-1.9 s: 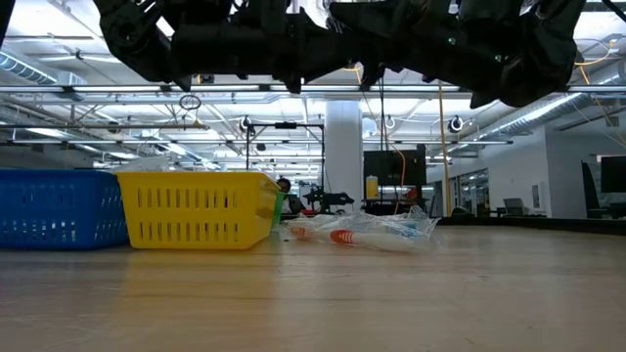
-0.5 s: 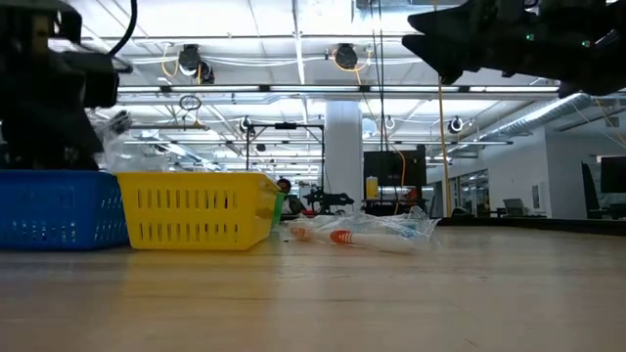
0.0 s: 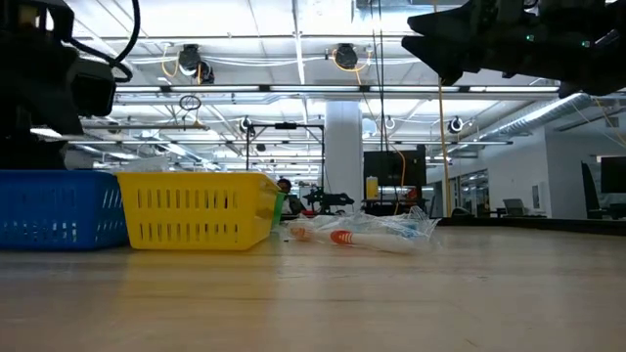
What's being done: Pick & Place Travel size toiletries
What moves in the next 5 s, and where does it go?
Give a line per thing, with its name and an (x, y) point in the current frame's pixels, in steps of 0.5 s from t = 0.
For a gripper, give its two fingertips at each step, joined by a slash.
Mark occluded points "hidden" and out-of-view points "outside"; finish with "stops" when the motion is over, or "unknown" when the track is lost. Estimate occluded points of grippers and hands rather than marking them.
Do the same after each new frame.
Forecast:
robot's left gripper: (71, 191)/(77, 141) (127, 53)/outside (168, 45)/(155, 5) (166, 54)/(156, 18) (171, 60)/(164, 27) (202, 83)/(207, 63) (258, 51)/(262, 31) (303, 3)/outside (309, 14)/outside (335, 13)/outside (331, 2)/outside
robot's right gripper: (408, 21)/(402, 38) (394, 104)/(393, 111) (386, 202)/(377, 198) (391, 232)/(381, 227) (384, 216)/(382, 216) (315, 82)/(315, 82) (318, 31)/(318, 33) (318, 28)/(318, 29) stops

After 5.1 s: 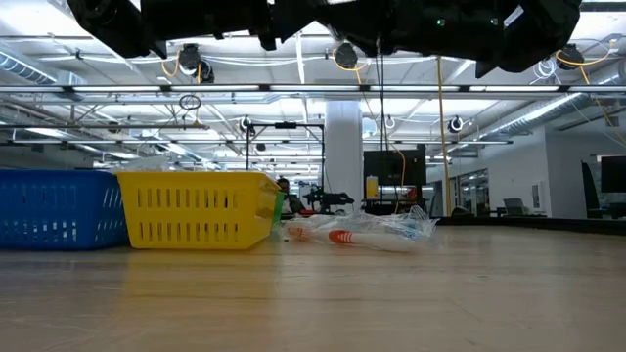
clear packet of cotton swabs: (326, 17) (327, 9) (327, 8) (314, 13) (236, 47) (132, 104) (80, 144) (71, 158) hidden hidden hidden
robot's left gripper: (331, 3)/outside outside outside outside (253, 28)/(253, 25) (151, 77)/(150, 71) (113, 148)/(115, 142) (101, 155)/(105, 143) (107, 148)/(110, 113) (161, 57)/(148, 22) (178, 65)/(175, 45)
robot's right gripper: (319, 12)/(319, 14) (321, 2)/(320, 4) (320, 10)/(320, 13) (320, 42)/(320, 48) (367, 63)/(370, 70) (384, 61)/(388, 68) (384, 60)/(388, 67) (384, 60)/(388, 67) (384, 60)/(388, 68) (377, 79)/(380, 88) (391, 195)/(402, 193)

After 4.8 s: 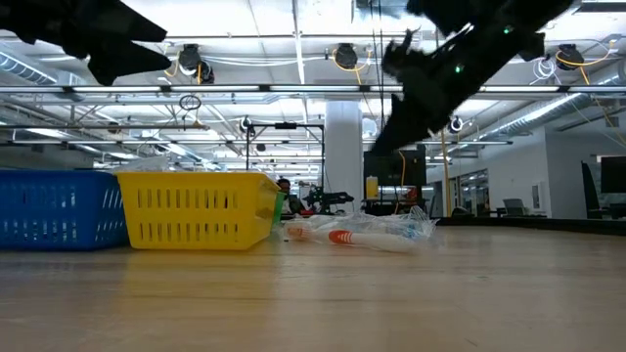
wrapped green toothbrush: (377, 226) (382, 227) (395, 229) (402, 195) (354, 104) (328, 50) (329, 49) (330, 49) (330, 49) (331, 50) (291, 54)
robot's left gripper: (173, 61)/(167, 36) (181, 72)/(178, 55) (180, 77)/(177, 59) (180, 77)/(177, 59) (182, 75)/(179, 56) (224, 67)/(226, 47) (256, 59)/(256, 32) (297, 11)/outside (312, 12)/outside (332, 10)/outside (332, 12)/(333, 8)
robot's right gripper: (375, 149)/(381, 151) (405, 233)/(419, 229) (426, 241)/(433, 237) (406, 221)/(406, 220) (342, 97)/(343, 97) (331, 53)/(331, 54) (330, 49)/(330, 49) (330, 50)/(330, 51) (330, 50)/(330, 51) (330, 52)/(330, 52) (331, 55)/(331, 58)

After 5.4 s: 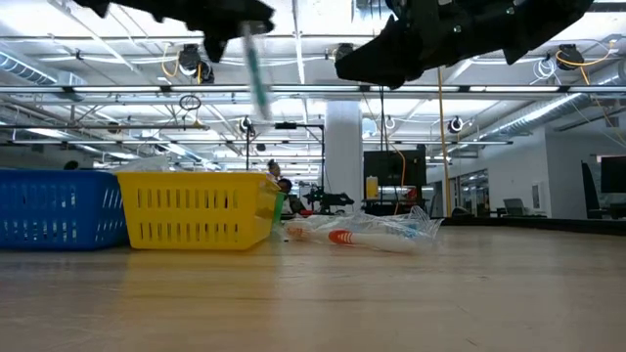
wrapped green toothbrush: (251, 57) (212, 117) (196, 157) (219, 191) stops
wrapped blue toothbrush: (381, 228) (381, 228) (381, 228) (381, 228) (380, 229) (372, 227) (365, 203) (358, 179) (361, 175) (380, 203) (396, 228)
wrapped blue toothbrush: (367, 225) (367, 225) (367, 225) (367, 225) (367, 226) (366, 223) (365, 195) (363, 167) (367, 163) (380, 195) (391, 224)
wrapped orange toothbrush: (352, 238) (352, 238) (352, 238) (352, 238) (351, 238) (351, 240) (362, 241) (374, 243) (381, 243) stops
robot's left gripper: (276, 25)/(275, 20) (234, 93)/(234, 87) (239, 135)/(239, 122) (244, 119)/(241, 91) (248, 79)/(248, 52) (248, 82)/(249, 56) (247, 83)/(249, 58) (247, 84)/(248, 59) stops
robot's right gripper: (340, 65)/(340, 71) (342, 61)/(342, 68) (342, 61)/(342, 68) (346, 75)/(346, 81) (352, 184)/(352, 184) (379, 250)/(380, 244) (392, 258)/(392, 257) (367, 173)/(367, 173) (388, 193)/(388, 192) (402, 217)/(404, 216) (393, 204)/(403, 199)

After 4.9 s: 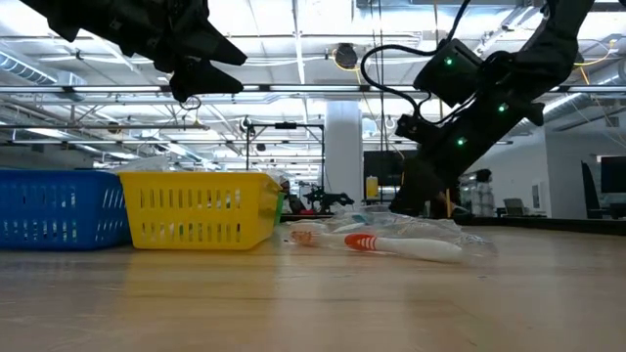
wrapped blue toothbrush: (396, 228) (398, 228) (409, 228) (436, 230) (451, 229) (442, 210) (401, 135) (361, 60) (347, 37) (346, 44) (277, 61)
robot's left gripper: (245, 89)/(246, 64) (245, 88)/(246, 64) (245, 89)/(246, 64) (245, 88)/(246, 64) (244, 91)/(245, 67) (246, 87)/(248, 63) (248, 84)/(250, 59) (293, 26)/outside (336, 12)/outside (340, 14)/(341, 12) (286, 23)/(286, 23)
robot's right gripper: (395, 205)/(404, 200) (403, 205)/(398, 214) (398, 216)/(400, 210) (427, 208)/(415, 223) (413, 213)/(409, 217) (435, 263)/(433, 261) (355, 91)/(356, 91) (341, 33)/(341, 34) (340, 33)/(340, 34) (340, 36)/(340, 37) (341, 40)/(340, 46)

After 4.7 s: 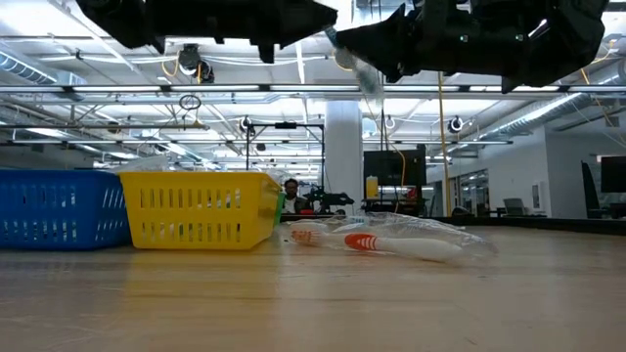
wrapped blue toothbrush: (345, 47) (244, 67) (221, 112) (211, 151) (239, 169) (238, 186) stops
wrapped blue toothbrush: (391, 226) (391, 226) (391, 226) (391, 226) (391, 226) (391, 226) (376, 192) (360, 157) (344, 123) (349, 61) (352, 26)
robot's left gripper: (337, 16)/(337, 15) (255, 42)/(255, 41) (220, 118)/(219, 117) (232, 144)/(231, 136) (246, 130)/(236, 99) (245, 55)/(242, 30) (236, 82)/(236, 64) (249, 103)/(251, 88) (265, 87)/(267, 73) (292, 35)/(285, 16) (337, 9)/outside
robot's right gripper: (340, 38)/(339, 41) (340, 43)/(340, 49) (340, 51)/(339, 56) (340, 52)/(339, 58) (344, 102)/(348, 104) (400, 207)/(407, 203) (408, 241)/(412, 237) (401, 232)/(402, 232) (344, 126)/(344, 127) (341, 41)/(340, 42) (342, 17)/(341, 18)

